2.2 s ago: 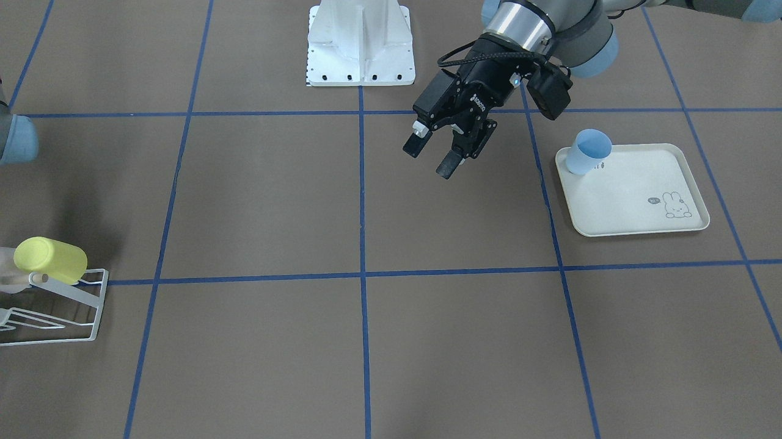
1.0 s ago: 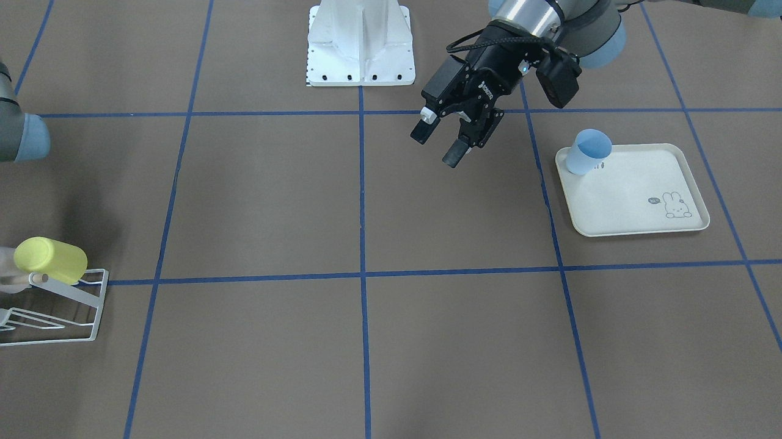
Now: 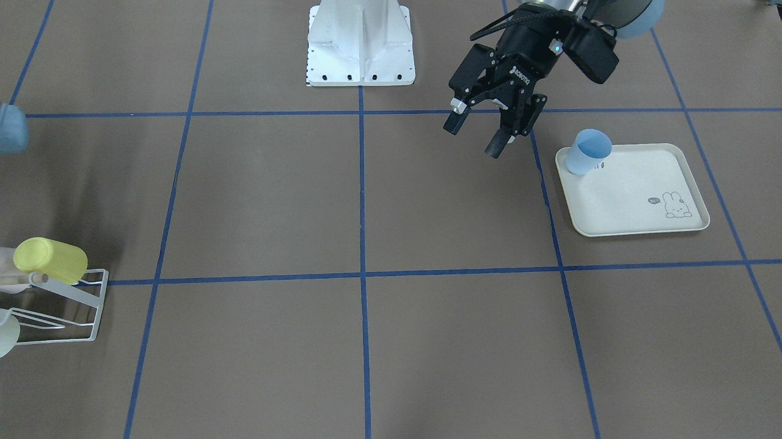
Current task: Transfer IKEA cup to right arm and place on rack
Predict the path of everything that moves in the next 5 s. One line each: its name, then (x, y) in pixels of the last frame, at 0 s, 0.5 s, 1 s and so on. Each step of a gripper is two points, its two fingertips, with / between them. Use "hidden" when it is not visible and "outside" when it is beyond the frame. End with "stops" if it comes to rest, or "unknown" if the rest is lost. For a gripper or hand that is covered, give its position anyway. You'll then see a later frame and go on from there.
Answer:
robot's left gripper: (492, 159)/(454, 136) (585, 164)/(540, 145) (671, 167)/(621, 154) (685, 169)/(636, 158) (674, 163)/(629, 154) (665, 167)/(623, 158) (637, 166)/(598, 156) (635, 163)/(597, 154) (630, 161)/(598, 153) (622, 159)/(595, 152) (603, 155)/(601, 154)
robot's right gripper: outside outside outside (93, 200)/(36, 222) (174, 183)/(125, 203) (191, 176)/(145, 196) (198, 173)/(153, 193) stops

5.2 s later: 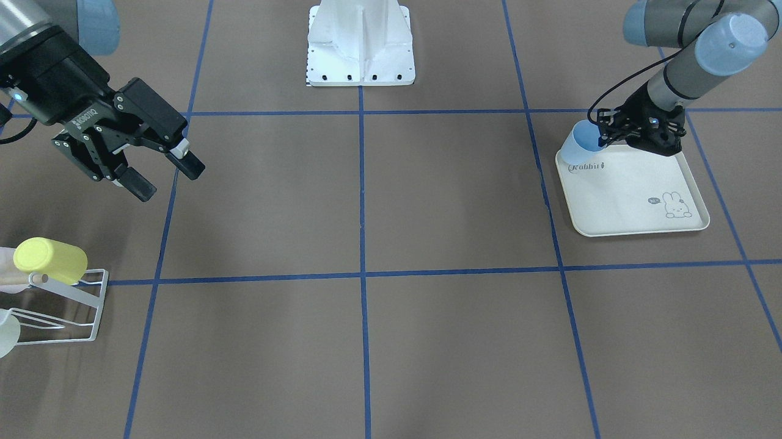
light blue plastic cup: (582, 143) (575, 171) (567, 199) (524, 228) (474, 236) (430, 222) (396, 212) (434, 227) (438, 222) (442, 217) (434, 210)
robot's left gripper: (603, 148)/(602, 148) (632, 149)/(632, 149) (606, 192)/(605, 192) (544, 224)/(543, 224) (486, 226)/(486, 226) (411, 201)/(411, 201) (395, 200)/(395, 200) (429, 215)/(430, 215) (463, 220)/(464, 220) (449, 210)/(450, 210) (435, 201)/(435, 201)
robot's right gripper: (200, 174)/(155, 195) (200, 173)/(155, 194) (210, 176)/(166, 197) (251, 178)/(214, 198) (266, 166)/(241, 190) (258, 160)/(246, 187) (259, 168)/(251, 193) (310, 155)/(302, 180) (346, 158)/(334, 182) (372, 171)/(357, 192) (382, 185)/(365, 204)

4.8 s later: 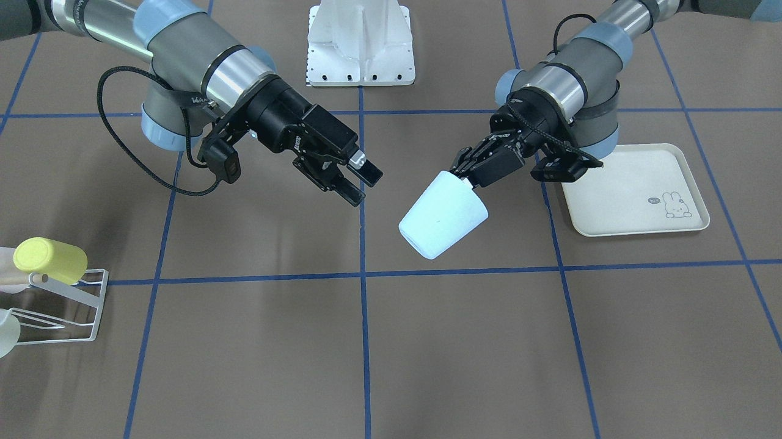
light blue plastic cup: (444, 215) (423, 206) (407, 199) (398, 194) (392, 190) (392, 187) (389, 182) (374, 189) (350, 206) (256, 247) (143, 289)
robot's left gripper: (443, 205)/(443, 205) (426, 197)/(427, 197) (406, 188)/(407, 188) (396, 182)/(397, 182) (395, 181)/(396, 181) (395, 177)/(396, 178) (389, 174)/(389, 174) (383, 171)/(392, 173) (388, 167)/(409, 170) (396, 176)/(411, 173) (411, 190)/(403, 176)
robot's right gripper: (377, 180)/(361, 200) (383, 184)/(367, 204) (385, 182)/(369, 202) (387, 182)/(371, 203) (393, 185)/(376, 205) (390, 189)/(374, 209) (389, 192)/(373, 212) (390, 202)/(379, 215) (371, 213)/(363, 225) (258, 269)/(251, 281) (120, 320)/(96, 329)

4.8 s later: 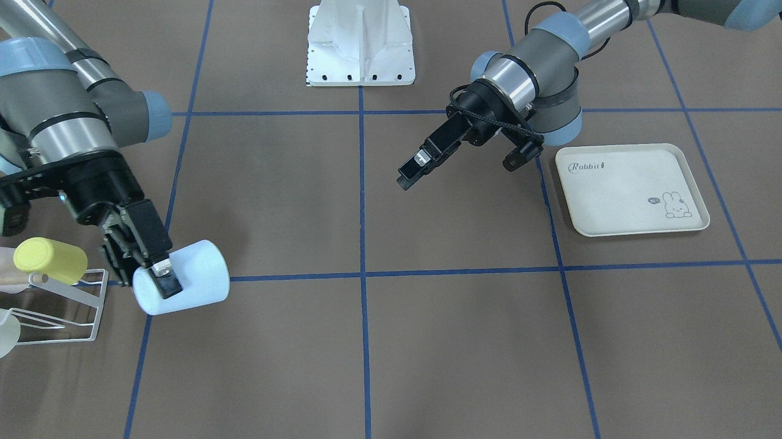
light blue plastic cup: (182, 277) (101, 303) (23, 328) (5, 321) (2, 320) (2, 320) (5, 321) (9, 322) (18, 323) (27, 323) (29, 323)
robot's left gripper: (402, 188)/(404, 178) (437, 182)/(420, 165) (479, 181)/(456, 164) (487, 184)/(463, 168) (486, 185)/(462, 170) (485, 185)/(462, 170) (484, 185)/(461, 171) (485, 187)/(462, 173) (485, 187)/(462, 173) (487, 185)/(463, 170) (527, 183)/(493, 166)
robot's right gripper: (178, 294)/(163, 307) (76, 344)/(42, 350) (14, 345)/outside outside outside outside outside (10, 342)/outside (25, 335)/outside (29, 328)/outside outside

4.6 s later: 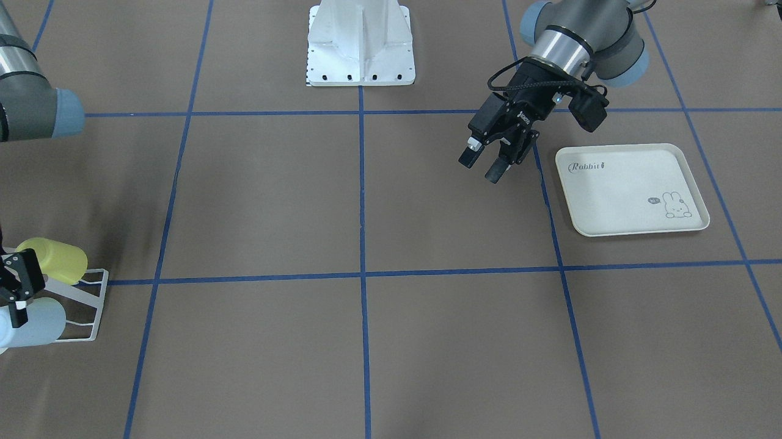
robot's left gripper: (491, 184)/(466, 169) (550, 185)/(513, 169) (675, 186)/(626, 166) (747, 182)/(692, 165) outside/(726, 168) outside/(738, 168) outside outside outside outside outside
robot's right gripper: (17, 326)/outside outside outside outside outside outside outside outside outside outside outside

